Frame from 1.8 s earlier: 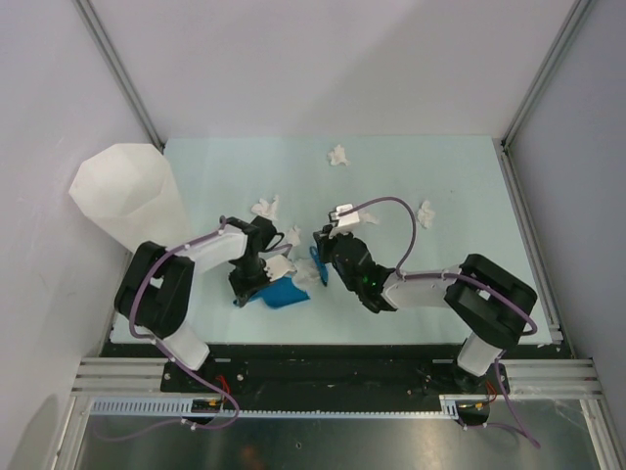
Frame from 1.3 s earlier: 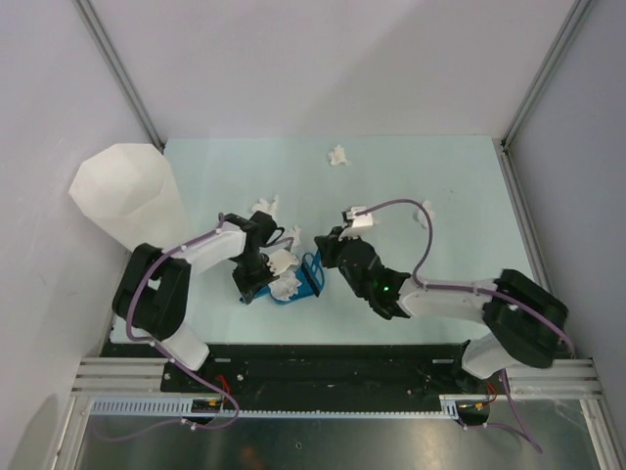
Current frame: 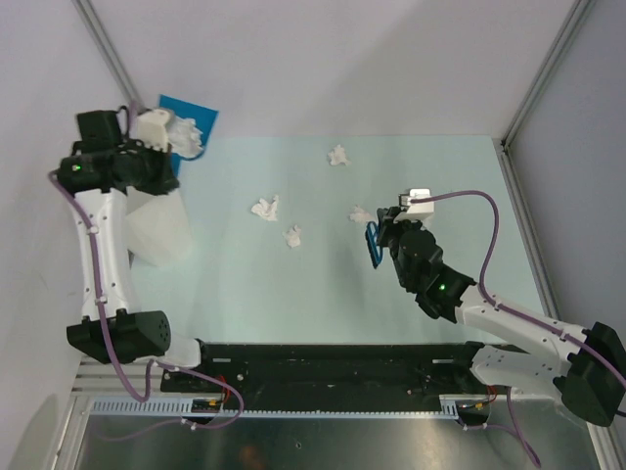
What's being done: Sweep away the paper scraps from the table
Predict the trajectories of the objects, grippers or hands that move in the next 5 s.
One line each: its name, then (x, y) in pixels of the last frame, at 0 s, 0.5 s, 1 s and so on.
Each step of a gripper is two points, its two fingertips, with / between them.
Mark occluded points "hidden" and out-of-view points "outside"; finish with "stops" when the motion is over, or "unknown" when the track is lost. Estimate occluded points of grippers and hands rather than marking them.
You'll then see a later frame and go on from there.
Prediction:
blue dustpan: (185, 132) (133, 141) (81, 149) (91, 126) (143, 94) (201, 128) (243, 176) (262, 221) (263, 258) (263, 268) (265, 263)
white paper scrap: (425, 214) (425, 214) (425, 214) (425, 214) (425, 214) (411, 220) (392, 228) (385, 231) (385, 231) (385, 231) hidden
robot's left gripper: (176, 183)/(176, 183) (102, 189)/(102, 189) (49, 201)/(49, 201) (32, 167)/(32, 167) (98, 133)/(98, 133) (196, 173)/(196, 173) (212, 208)/(212, 208) (232, 253)/(232, 253) (232, 289)/(232, 289) (228, 295)/(228, 295) (231, 281)/(231, 281)
robot's right gripper: (382, 209)/(383, 209) (373, 213)/(374, 213) (371, 213)/(371, 213) (377, 204)/(377, 204) (446, 158)/(447, 158) (405, 186)/(405, 186) (356, 166)/(357, 165) (331, 113)/(332, 113) (316, 177)/(316, 176) (301, 195)/(301, 194) (310, 171)/(311, 171)

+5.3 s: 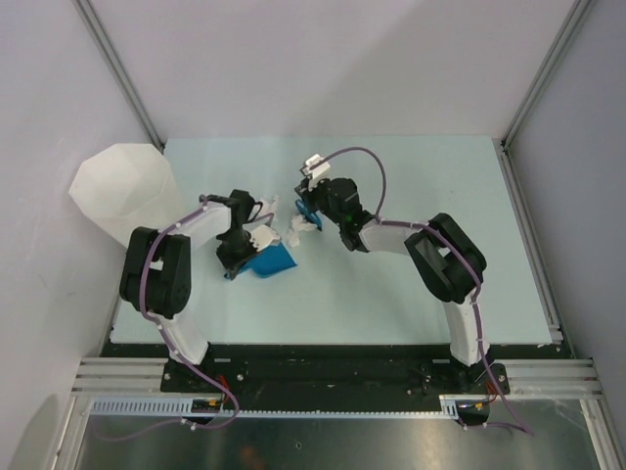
blue dustpan: (266, 259) (270, 258) (269, 222) (265, 185) (226, 149) (152, 115) (80, 117) (50, 128) (45, 92) (96, 86) (180, 129)
blue hand brush: (308, 211) (290, 241) hidden hidden hidden hidden hidden hidden (303, 195) (264, 197) (281, 216)
white paper scrap: (265, 209) (265, 209) (265, 209) (265, 209) (265, 209) (265, 209) (265, 209) (265, 209) (265, 209) (265, 209) (295, 211)
white paper scrap: (292, 236) (266, 258) (266, 225) (261, 189) (220, 155) (151, 123) hidden hidden hidden hidden hidden
white paper scrap: (303, 224) (276, 261) (276, 226) (273, 189) (233, 153) (166, 120) hidden hidden hidden hidden hidden
robot's left gripper: (232, 277)/(232, 277) (237, 277)/(237, 277) (248, 268)/(248, 268) (242, 224)/(242, 224) (215, 196)/(215, 196) (163, 170)/(163, 170) (44, 178)/(44, 178) (35, 183)/(35, 183) (7, 134)/(7, 134) (70, 140)/(70, 140) (141, 168)/(141, 168)
robot's right gripper: (298, 188)/(298, 188) (279, 212)/(280, 211) (307, 177)/(307, 177) (349, 172)/(349, 172) (350, 183)/(350, 183) (342, 199)/(342, 199) (340, 205)/(341, 205) (340, 205)/(341, 205) (323, 181)/(323, 181) (263, 168)/(264, 168) (296, 187)/(296, 187)

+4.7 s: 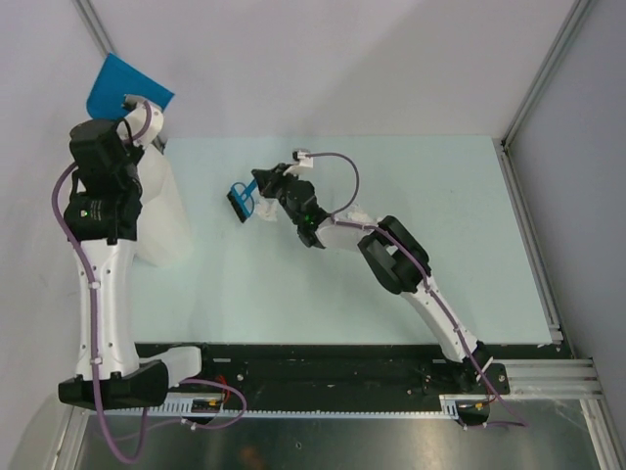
blue dustpan: (125, 95) (212, 148) (254, 208) (276, 256) (283, 252) (289, 250) (295, 244) (301, 205) (253, 141) (175, 109) (86, 121)
blue hand brush: (243, 199) (303, 226) (347, 224) (376, 212) hidden (318, 221) (321, 211) (397, 176) (407, 204) (400, 221) (391, 226)
white paper scrap: (265, 209) (312, 213) (325, 218) (326, 222) (323, 224) (306, 238) (303, 247) (306, 208) (254, 144) (179, 114) (107, 142)
white paper scrap: (360, 216) hidden hidden (356, 217) (339, 221) (313, 238) (309, 241) (312, 201) (258, 136) (181, 105) (111, 135)
robot's left gripper: (98, 150)/(98, 150) (173, 181)/(173, 181) (227, 249)/(227, 249) (243, 277)/(243, 277) (250, 268)/(250, 268) (255, 267)/(255, 267) (265, 270)/(265, 270) (276, 248)/(276, 248) (243, 186)/(243, 186) (182, 158)/(182, 158) (78, 180)/(78, 180)
robot's right gripper: (258, 170)/(258, 170) (324, 194)/(324, 194) (345, 202)/(345, 202) (369, 182)/(369, 182) (336, 183)/(337, 182) (308, 198)/(309, 198) (312, 185)/(313, 185) (408, 139)/(408, 139) (421, 173)/(421, 173) (408, 188)/(409, 188) (396, 194)/(397, 194)

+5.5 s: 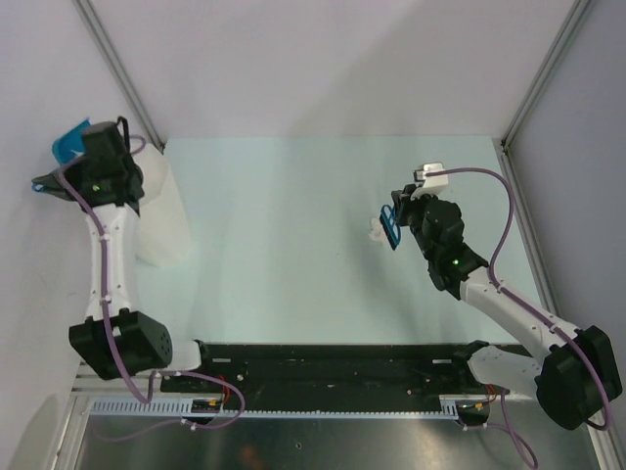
blue dustpan: (69, 152) (39, 113) (141, 110) (285, 231) (313, 263) (316, 268) (325, 251) (294, 180) (189, 117) (90, 136) (71, 136)
blue hand brush: (391, 224) (396, 218) hidden (391, 229) (382, 229) (345, 246) (375, 225) (410, 229) (411, 240) (407, 244) (405, 242)
white paper scrap: (378, 230) (378, 230) (378, 230) (378, 230) (370, 232) (332, 256) (333, 241) (289, 181) (186, 129) hidden hidden
robot's left gripper: (40, 184)/(40, 184) (3, 152)/(3, 152) (94, 158)/(94, 158) (247, 251)/(247, 251) (277, 272)/(277, 272) (279, 276)/(279, 276) (290, 268)/(290, 268) (274, 221)/(274, 221) (181, 165)/(181, 165) (57, 183)/(57, 183) (43, 175)/(43, 175)
robot's right gripper: (396, 192)/(397, 191) (400, 188)/(400, 188) (398, 191)/(399, 191) (389, 196)/(390, 196) (382, 199)/(383, 199) (340, 216)/(340, 216) (378, 195)/(378, 195) (426, 193)/(426, 193) (421, 207)/(422, 207) (415, 210)/(415, 210) (414, 209)/(414, 209)

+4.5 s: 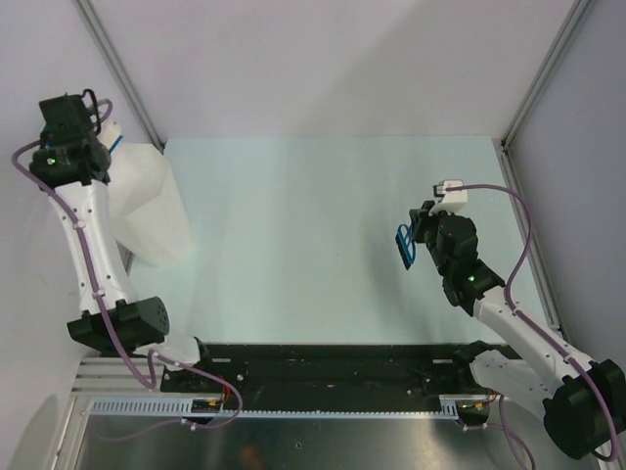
blue dustpan: (80, 139) (70, 136) (63, 47) (302, 155) (330, 235) (330, 250) (323, 250) stops
blue hand brush: (407, 244) (405, 241) (407, 239) (417, 242) (420, 247) (421, 250) hidden (335, 248) stops
robot's left gripper: (49, 182)/(49, 182) (40, 173)/(40, 173) (20, 95)/(20, 95) (262, 175)/(262, 175) (293, 256)/(293, 256) (292, 255)/(303, 277) (261, 203)/(285, 223) (246, 227)/(270, 243) (241, 221)/(267, 236) (241, 219)/(267, 234) (232, 226)/(260, 238)
robot's right gripper: (415, 210)/(415, 210) (414, 208)/(415, 208) (416, 206)/(417, 206) (427, 209)/(427, 209) (430, 214)/(430, 214) (426, 216)/(426, 216) (356, 218)/(356, 218) (301, 252)/(308, 235) (278, 312)/(273, 272) (353, 250)/(369, 227) (424, 227)/(457, 228)

